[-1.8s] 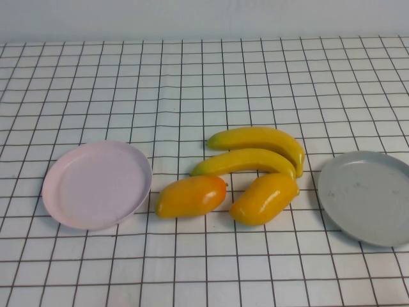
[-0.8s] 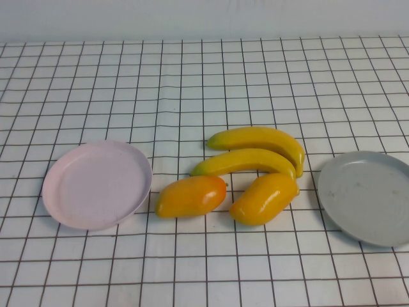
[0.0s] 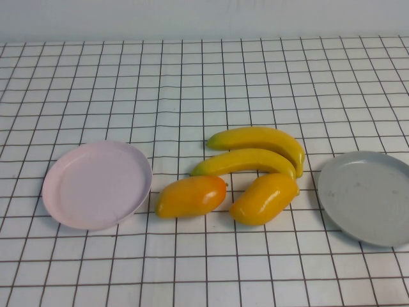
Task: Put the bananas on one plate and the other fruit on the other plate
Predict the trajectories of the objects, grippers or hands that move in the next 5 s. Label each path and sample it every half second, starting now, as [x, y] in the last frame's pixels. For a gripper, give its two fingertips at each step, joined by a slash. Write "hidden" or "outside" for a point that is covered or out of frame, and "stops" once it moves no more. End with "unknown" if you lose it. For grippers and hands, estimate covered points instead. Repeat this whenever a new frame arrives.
orange mango with reddish end: [191, 196] [191, 196] [191, 196] [191, 196] [191, 196] [193, 189] [122, 157] [79, 150] [88, 170] [95, 185] hidden
robot's left gripper: outside outside outside [85, 183]/[112, 198] [180, 170]/[195, 208] [190, 182]/[203, 218] [143, 119]/[170, 143] [49, 164]/[83, 173] [55, 169]/[93, 179] [121, 140]/[157, 156] [221, 168]/[252, 195]

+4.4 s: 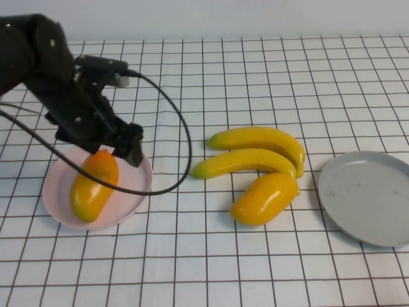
orange mango with reddish end: [95, 185] hidden hidden hidden hidden [62, 174] stops
yellow-orange mango: [265, 199] [265, 197] [265, 195] [265, 194] [199, 187] [133, 180] [119, 186] [119, 190] stops
robot's left gripper: [100, 152]/[136, 163] [213, 152]/[246, 179] [236, 195]/[264, 222] [249, 185]/[274, 211] [220, 164]/[244, 185] [107, 172]/[138, 182] [97, 159]/[137, 172] [104, 160]/[105, 160] [26, 219]/[26, 219] outside outside

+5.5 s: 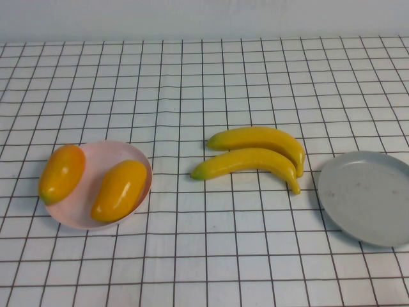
yellow banana: [247, 164] [247, 164] [247, 164] [247, 164] [247, 164] [247, 164] [249, 157] [251, 149] [317, 110] [391, 152] [400, 172]
robot's right gripper: outside outside outside outside [402, 178]/[403, 178] [298, 167]/[306, 154] [261, 174]/[269, 156] [260, 173]/[267, 160] [295, 127]/[308, 117] outside [396, 209]/outside

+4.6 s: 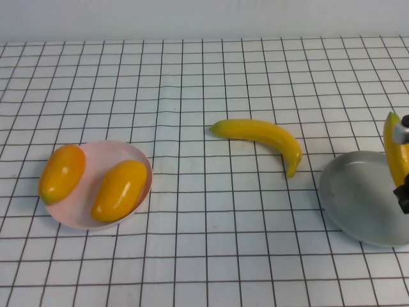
yellow banana: [406, 165] [398, 173] [394, 178] stops
yellow banana: [262, 138] [262, 138] [262, 138] [263, 137] [278, 127] [331, 154] [361, 197] [365, 198] stops
robot's right gripper: [407, 205]/outside [391, 205]/outside [343, 135]/[364, 124] [277, 147]/[294, 129] [282, 146]/[293, 136] [361, 170]/[380, 164] [372, 214]/[394, 209] [393, 188]/[399, 186] outside outside outside

